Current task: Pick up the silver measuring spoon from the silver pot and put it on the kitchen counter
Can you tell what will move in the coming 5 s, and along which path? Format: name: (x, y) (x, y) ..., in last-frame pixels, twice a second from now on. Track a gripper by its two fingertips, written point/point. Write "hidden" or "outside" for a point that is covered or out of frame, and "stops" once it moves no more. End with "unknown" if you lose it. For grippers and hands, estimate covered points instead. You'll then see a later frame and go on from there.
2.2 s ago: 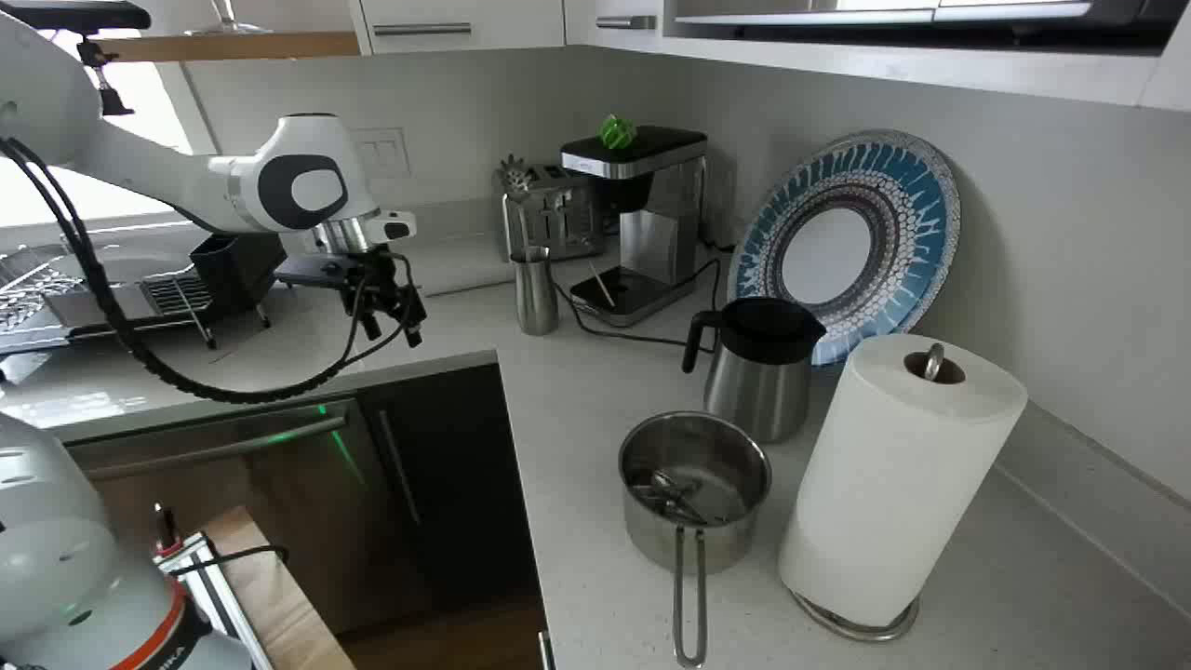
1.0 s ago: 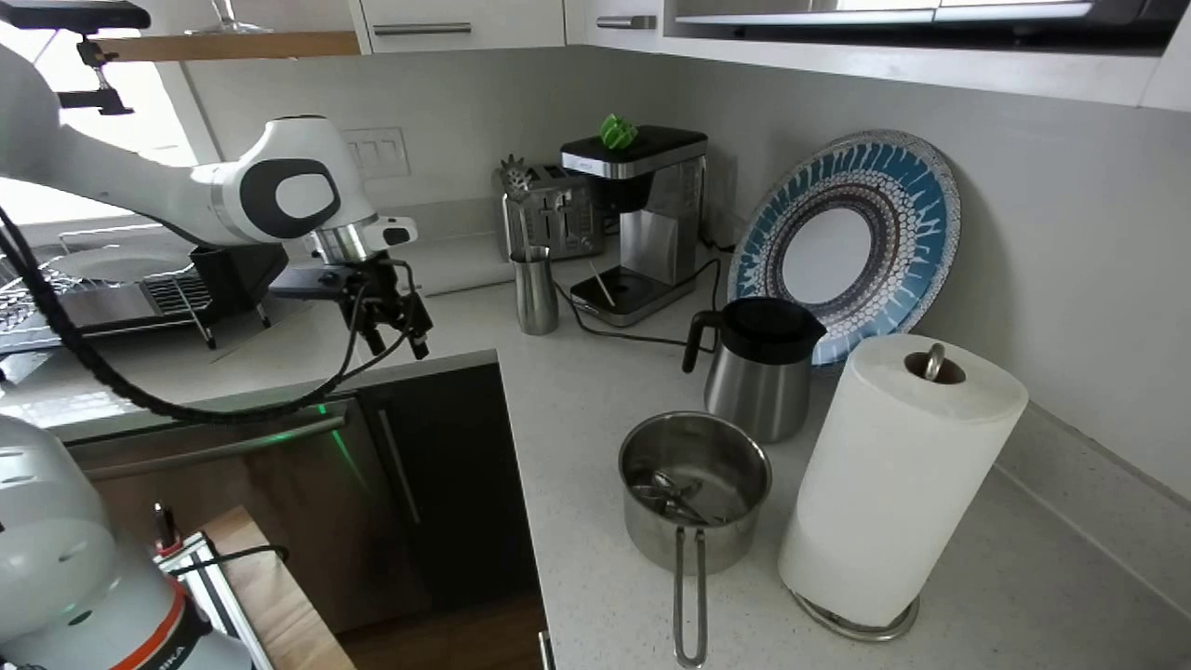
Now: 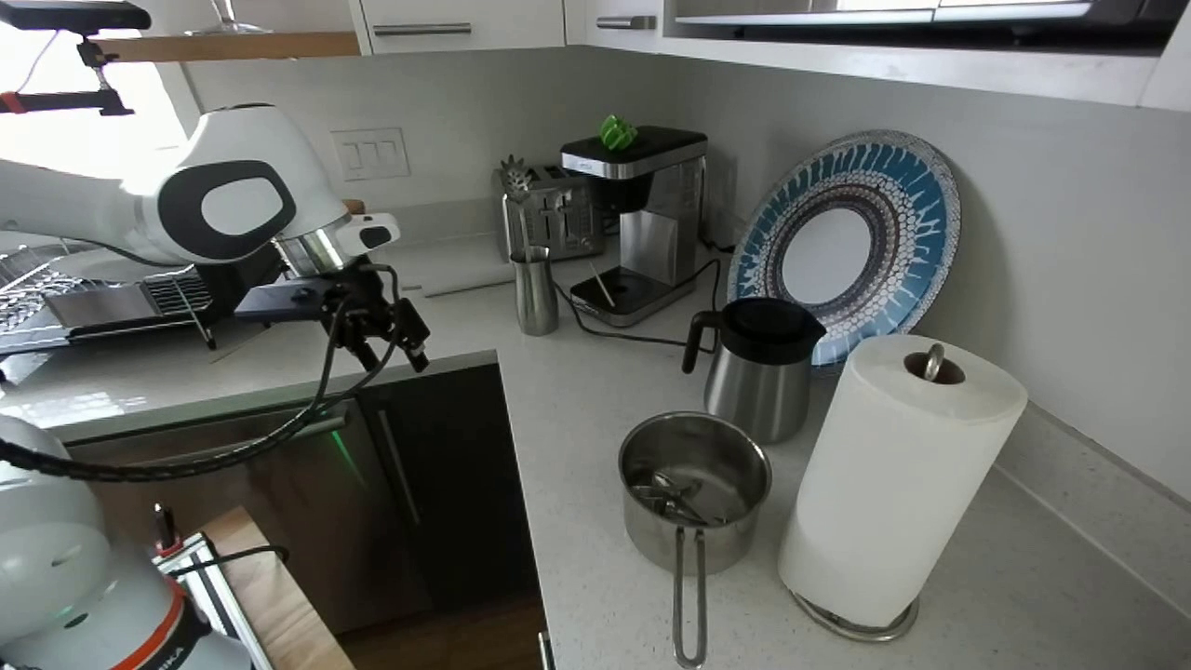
gripper: (424, 367)/(377, 368) (457, 361)/(405, 357) (464, 380)/(410, 370) (464, 381)/(410, 370) (480, 383)/(431, 371) (543, 445)/(498, 417) (552, 448)/(507, 418) (586, 399)/(543, 371) (655, 413)/(594, 389) (694, 468)/(629, 437) (723, 477)/(653, 450)

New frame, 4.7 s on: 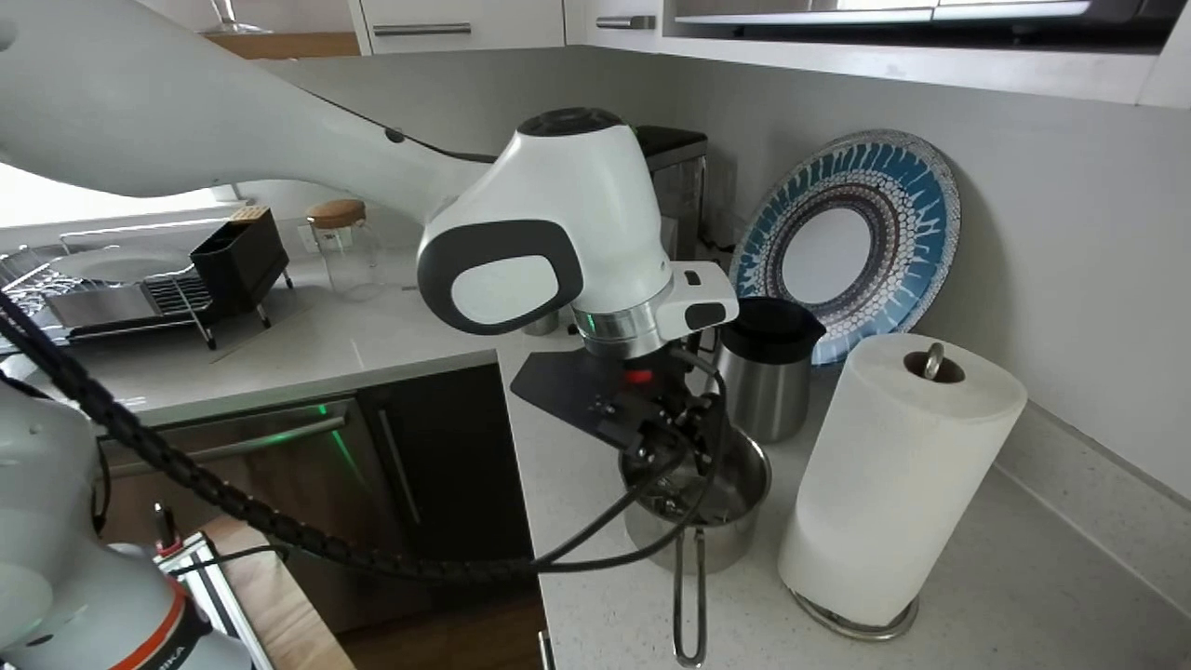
silver measuring spoon: (668, 495) (668, 495) (662, 495) (656, 495) (653, 497) (655, 495) (668, 498) (673, 494) (677, 490) (651, 422) (630, 368)
gripper: (703, 468)/(637, 438) (719, 477)/(649, 456) (690, 477)/(620, 463) (702, 480)/(631, 465) (703, 504)/(636, 484) (700, 520)/(645, 498) (695, 512)/(675, 504) (689, 516)/(679, 512) (701, 486)/(690, 481) (662, 387)/(652, 383) (646, 366)/(636, 363)

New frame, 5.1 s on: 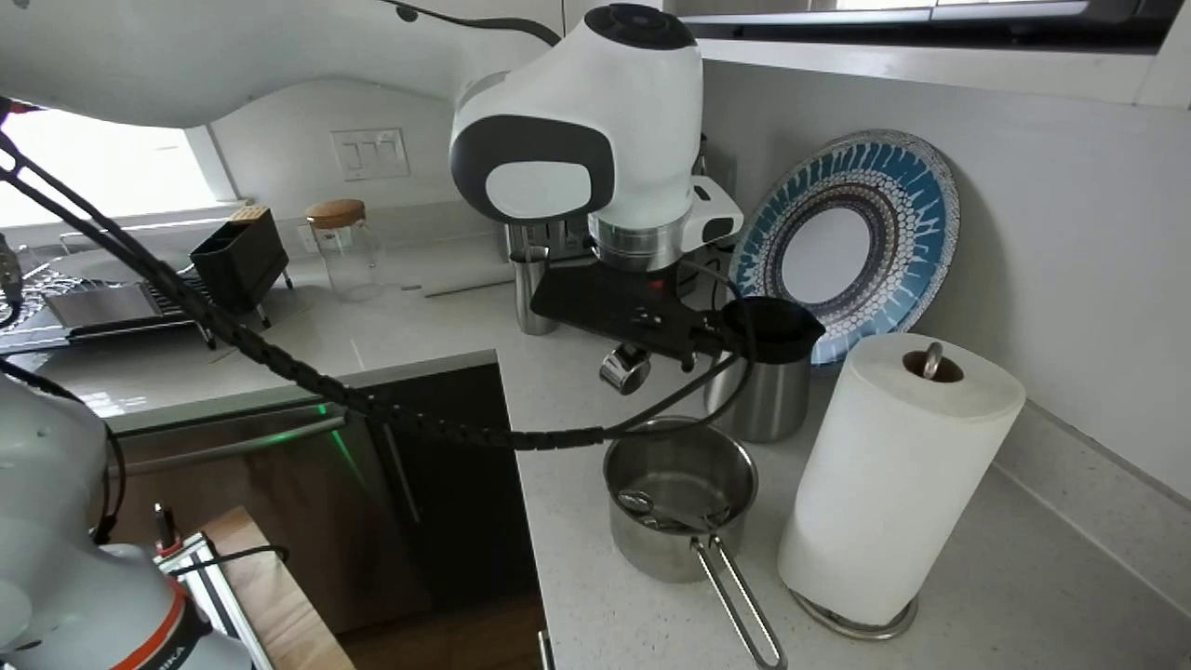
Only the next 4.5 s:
silver measuring spoon: (629, 367) (579, 325) (569, 321) (586, 342) (610, 349) (611, 348) (620, 363) stops
gripper: (643, 363)/(633, 360) (583, 315)/(575, 313) (580, 321)/(572, 319) (591, 341)/(584, 339) (619, 348)/(612, 347) (619, 345)/(607, 341) (645, 342)/(608, 329) (639, 313)/(593, 301) (602, 349)/(554, 331) unknown

